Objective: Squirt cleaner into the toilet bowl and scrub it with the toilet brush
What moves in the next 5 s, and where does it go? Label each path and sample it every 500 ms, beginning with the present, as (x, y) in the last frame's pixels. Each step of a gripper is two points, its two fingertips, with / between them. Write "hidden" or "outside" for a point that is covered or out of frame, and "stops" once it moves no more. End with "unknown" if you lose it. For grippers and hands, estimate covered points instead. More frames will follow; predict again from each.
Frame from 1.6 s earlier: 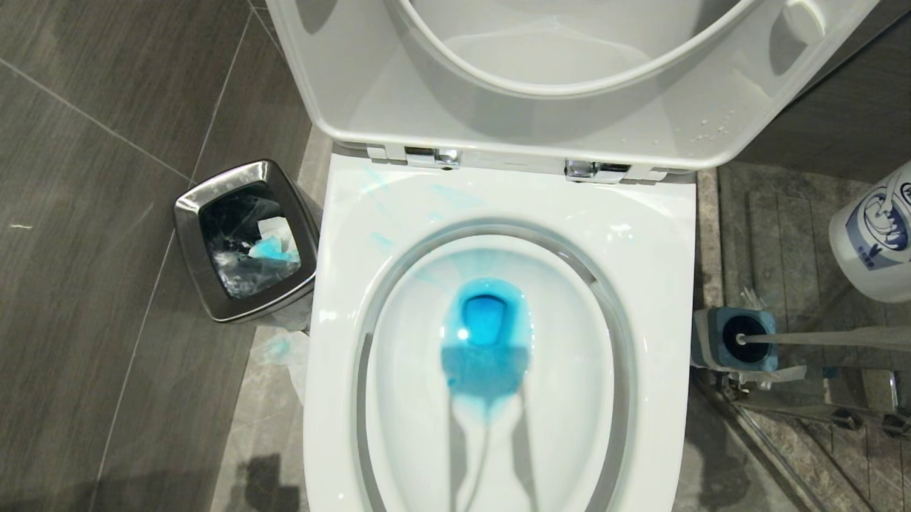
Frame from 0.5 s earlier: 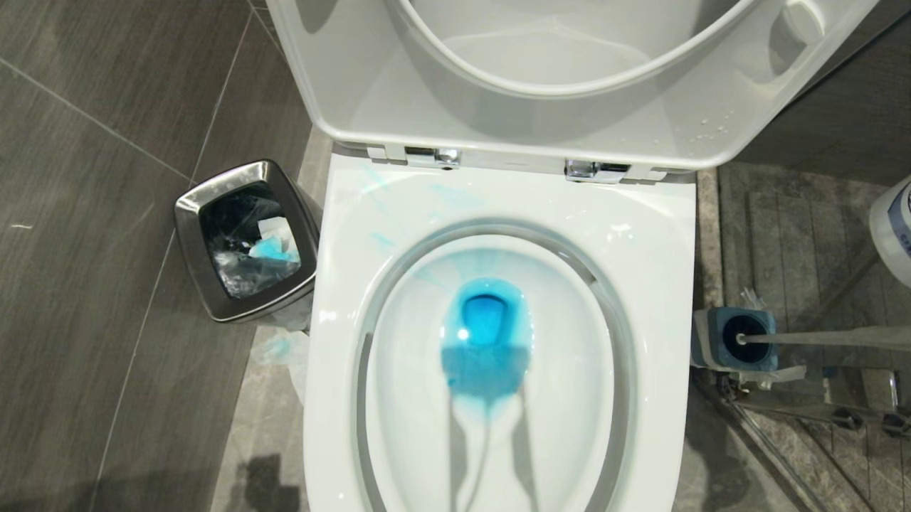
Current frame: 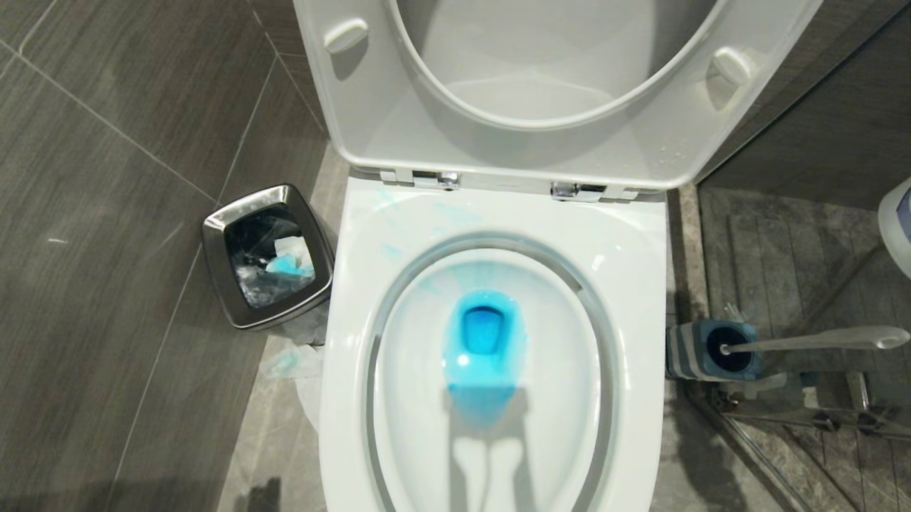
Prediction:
white cleaner bottle with orange cap: (910, 220) (906, 214) (903, 208) (897, 199) (850, 160) (811, 142) (775, 136) (733, 142) (695, 156) (694, 164) (704, 165)
black robot gripper: outside outside outside outside (787, 138)/(854, 64) (747, 149)/(801, 82) (698, 162)/(733, 103) (662, 175)/(687, 116) (650, 195)/(680, 126) (682, 201)/(698, 127) (700, 199)/(703, 126)

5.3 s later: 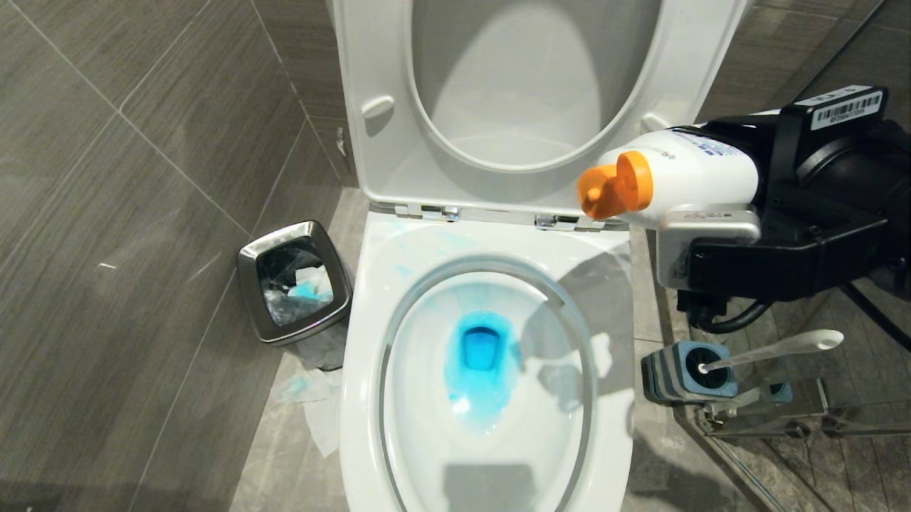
white cleaner bottle with orange cap: (716, 161) (734, 141) (737, 123) (735, 116) (734, 108) (733, 97) (727, 81) (755, 67) (782, 76) (807, 91) (853, 96)
black robot gripper: (697, 196)/(683, 128) (703, 180)/(683, 110) (696, 172)/(668, 98) (690, 171)/(660, 99) (688, 159)/(661, 86) (688, 143)/(664, 69) (694, 127)/(693, 46) (699, 104)/(741, 37) (721, 97)/(777, 39) (747, 93)/(809, 42) (799, 97)/(860, 50)

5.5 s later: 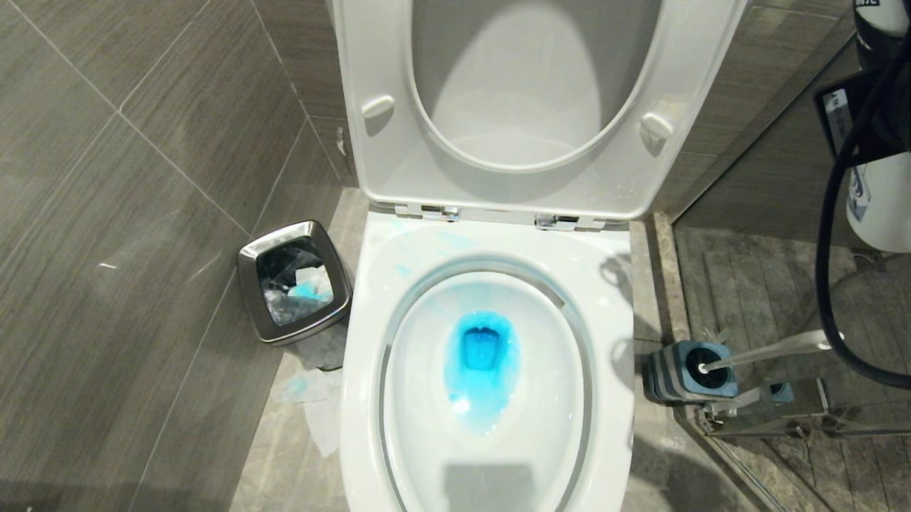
white cleaner bottle with orange cap: (897, 100) hidden hidden (904, 100) (820, 114) (787, 144) (753, 175) (730, 198) (709, 219) (688, 240) (670, 256)
black robot gripper: (848, 102)/(910, 57) (871, 80)/(910, 43) (894, 57)/(910, 28) outside (791, 121)/(847, 64) (753, 154)/(802, 104) (715, 186)/(758, 144) (694, 210)/(736, 172) (676, 232)/(717, 199) (657, 254)/(699, 226) (642, 270)/(682, 241)

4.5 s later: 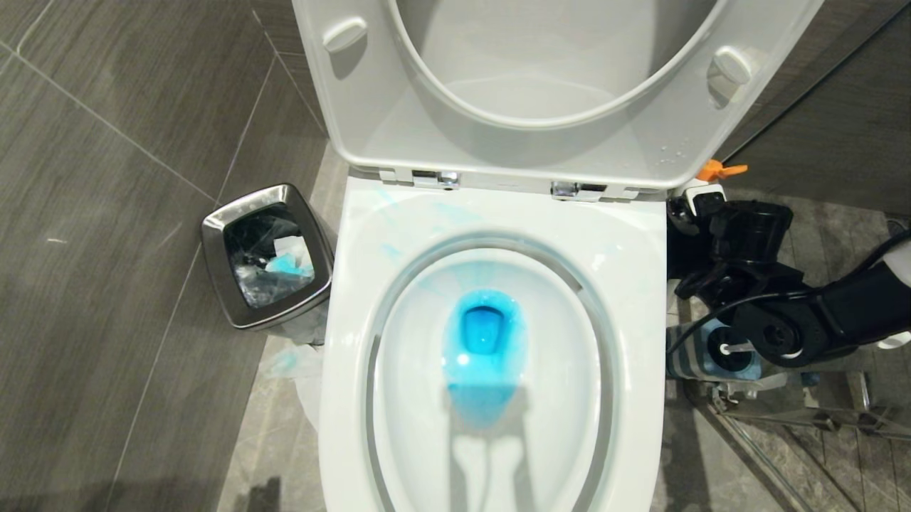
white cleaner bottle with orange cap: (686, 242) (669, 258) (649, 269) hidden hidden hidden hidden hidden hidden hidden hidden
black robot gripper: (656, 256)/(697, 228) (641, 271)/(681, 242) (622, 281)/(662, 253) (610, 286)/(650, 259) (603, 290)/(643, 263) (595, 293)/(635, 267) stops

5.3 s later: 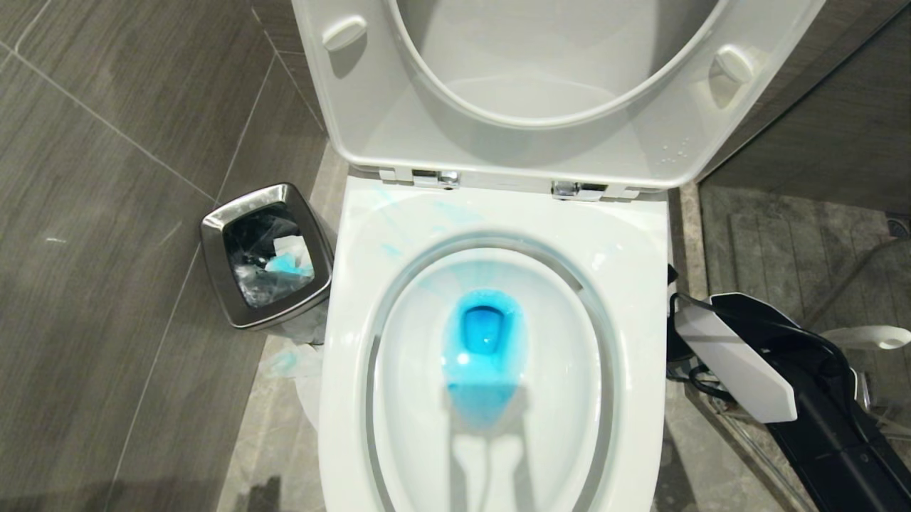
black robot gripper: (595, 294)/(635, 269) (590, 298)/(638, 265) (586, 301)/(641, 262) (582, 304)/(643, 259) (582, 304)/(643, 259) (582, 304)/(643, 259) (585, 304)/(647, 258) (589, 303)/(650, 257) (593, 302)/(654, 256) (603, 303)/(659, 256) (619, 299)/(669, 253)

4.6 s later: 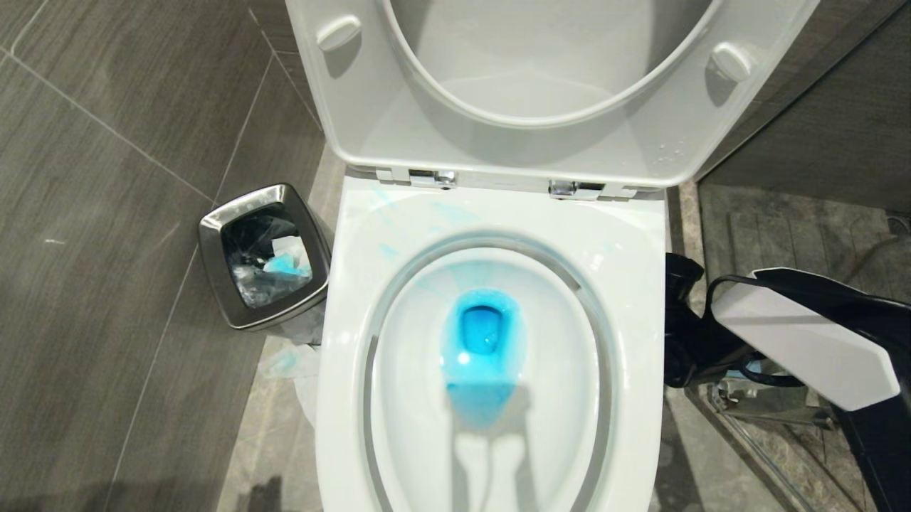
black robot gripper: (605, 303)/(659, 256) (622, 298)/(671, 252) (670, 264)/(734, 227) (767, 260)/(839, 219) (848, 287)/(900, 247) (898, 327)/(910, 296) outside outside outside outside outside

